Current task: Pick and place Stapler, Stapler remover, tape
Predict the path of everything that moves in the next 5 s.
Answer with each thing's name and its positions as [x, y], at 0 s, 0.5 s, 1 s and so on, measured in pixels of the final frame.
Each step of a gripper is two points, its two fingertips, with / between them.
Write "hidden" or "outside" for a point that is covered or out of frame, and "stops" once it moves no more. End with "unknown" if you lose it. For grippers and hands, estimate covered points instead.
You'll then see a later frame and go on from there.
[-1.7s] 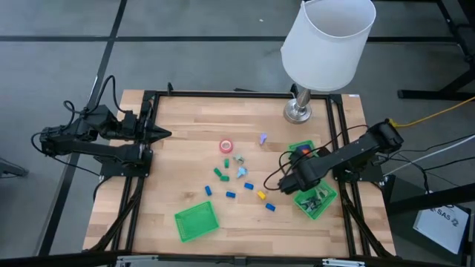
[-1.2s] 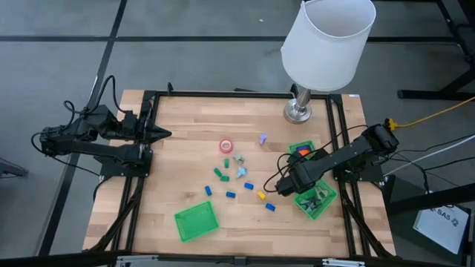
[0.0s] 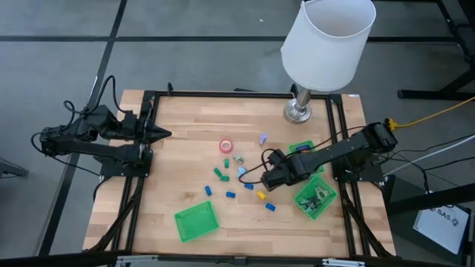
pink tape roll: [226, 146] [226, 146] [226, 146] hidden hidden hidden hidden hidden hidden [207, 150] [198, 142]
green block: [226, 163] [226, 163] [226, 163] hidden hidden hidden hidden hidden hidden [229, 174] [229, 174]
robot's left gripper: [172, 134]/[172, 134] [172, 134]/[172, 134] [172, 134]/[172, 134] [172, 134]/[172, 134] [172, 134]/[172, 134] [172, 134]/[172, 134] [172, 134]/[172, 134] [172, 134]/[172, 134] [172, 134]/[172, 134] [171, 132]/[171, 132] [181, 122]/[181, 123]
robot's right gripper: [273, 174]/[284, 166] [260, 167]/[271, 160] [249, 161]/[259, 154] [234, 156]/[243, 147] [223, 157]/[228, 147] [224, 159]/[224, 147] [225, 156]/[227, 145] [227, 153]/[228, 152] [224, 164]/[225, 162] [206, 155]/[206, 153] [199, 146]/[198, 144]

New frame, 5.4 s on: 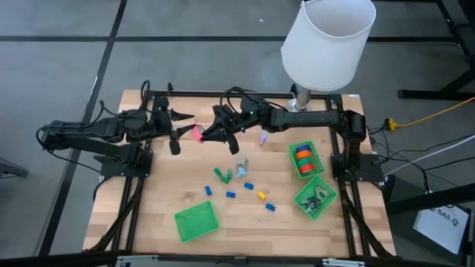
pink tape roll: [198, 133] [200, 119] [199, 128] [198, 128] [194, 127] [189, 138] [188, 141] [189, 140] [194, 140] [200, 138] [226, 135]
robot's left gripper: [195, 118]/[197, 126] [191, 119]/[193, 131] [201, 114]/[204, 126] [203, 117]/[204, 121] [201, 120]/[202, 122] [195, 131]/[195, 134] [196, 134]/[196, 137] [196, 133]/[196, 135] [202, 133]/[202, 135] [203, 132]/[203, 137] [192, 128]/[192, 137]
robot's right gripper: [200, 136]/[200, 134] [202, 123]/[202, 122] [202, 133]/[201, 131] [201, 135]/[200, 133] [204, 138]/[203, 133] [204, 141]/[202, 131] [198, 155]/[196, 143] [195, 154]/[194, 142] [195, 152]/[194, 142] [196, 146]/[196, 144] [221, 137]/[221, 135]

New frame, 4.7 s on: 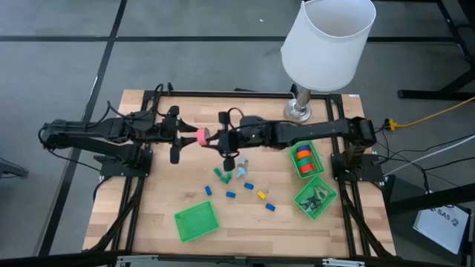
pink tape roll: [203, 136] [241, 133] hidden hidden hidden hidden hidden [304, 153] hidden hidden hidden
robot's left gripper: [201, 132]/[201, 139] [190, 127]/[190, 136] [190, 129]/[190, 137] [190, 131]/[191, 140] [191, 131]/[191, 140] [191, 130]/[192, 138] [192, 128]/[192, 137] [199, 135]/[199, 143] [209, 153]/[208, 161] [215, 156]/[214, 163] [215, 152]/[215, 160]
robot's right gripper: [202, 142]/[201, 140] [238, 137]/[238, 135] [283, 142]/[284, 140] [298, 147]/[299, 145] [302, 158]/[303, 157] [300, 158]/[303, 154] [292, 149]/[296, 145] [270, 144]/[272, 139] [263, 165]/[264, 160] [264, 187]/[264, 181] [264, 193]/[264, 188]

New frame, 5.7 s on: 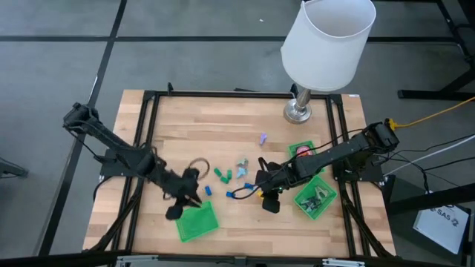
green plastic basket: [197, 221] [197, 221] [205, 210] [217, 190] [225, 174] stops
yellow block: [261, 195] [261, 195] [261, 195] [261, 195] [261, 195] [261, 195] hidden hidden hidden hidden [233, 163]
blue block: [208, 191] [208, 191] hidden hidden [205, 178] stops
blue block: [231, 194] [231, 194] [232, 194] [237, 189] [243, 181] [243, 181] [243, 181] [243, 181] [243, 181] [243, 181] hidden
green block: [229, 174] [229, 174] [229, 174] [234, 167] [240, 158] [240, 158] [240, 158] [240, 158] [240, 158] [240, 158] hidden
green block: [224, 179] [224, 179] hidden hidden hidden [235, 157] [235, 157] [235, 157] [235, 157] [235, 157] hidden
light blue staple remover: [241, 172] [241, 172] [241, 172] [244, 167] [247, 160] [247, 160] [247, 160] [247, 160] [247, 160] [247, 160] hidden
grey-green staple remover: [243, 163] [243, 163] [243, 163] [246, 160] [249, 155] [249, 155] [249, 155] [249, 155] [249, 155] [249, 155] hidden
robot's left gripper: [202, 202]/[201, 206] [202, 219]/[202, 219] [212, 206]/[212, 206] [230, 173]/[229, 173] [234, 159]/[234, 160] [224, 150]/[224, 153] [210, 153]/[210, 156] [206, 154]/[206, 157] stops
robot's right gripper: [262, 196]/[262, 191] [261, 198]/[263, 193] [262, 200]/[264, 194] [262, 198]/[263, 193] [264, 202]/[266, 196] [259, 194]/[264, 186] [259, 196]/[264, 189] [262, 199]/[265, 193] [262, 200]/[264, 197] [245, 185]/[246, 181] [235, 167]/[236, 164]

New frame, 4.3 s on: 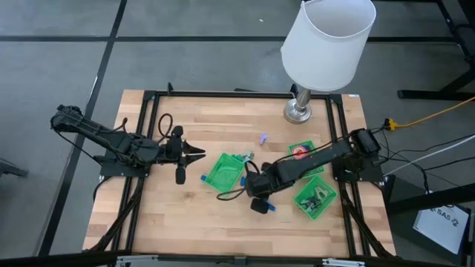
robot's left gripper: [206, 152]/[206, 155] [206, 153]/[206, 156] [205, 163]/[205, 166] [194, 162]/[193, 165] [187, 155]/[186, 159] [188, 143]/[188, 146] [190, 150]/[190, 153] stops
robot's right gripper: [257, 193]/[258, 190] [235, 171]/[236, 167] [233, 169]/[233, 166] [231, 169]/[232, 165] [230, 165]/[233, 156] [230, 163]/[233, 154] [230, 163]/[233, 154] [231, 163]/[234, 154] [250, 167]/[253, 158] [262, 175]/[264, 165] [272, 182]/[272, 171]

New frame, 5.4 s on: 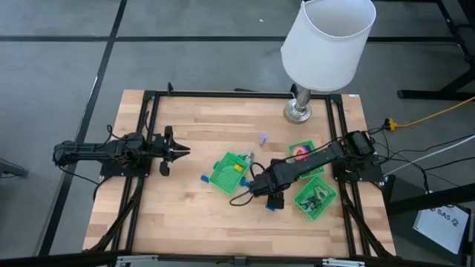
robot's right gripper: [275, 190]/[276, 180] [276, 207]/[279, 196] [271, 213]/[274, 203] [267, 210]/[271, 200] [269, 211]/[273, 202] [269, 209]/[270, 205] [256, 196]/[257, 192] [234, 168]/[234, 164] [233, 172]/[234, 169] stops

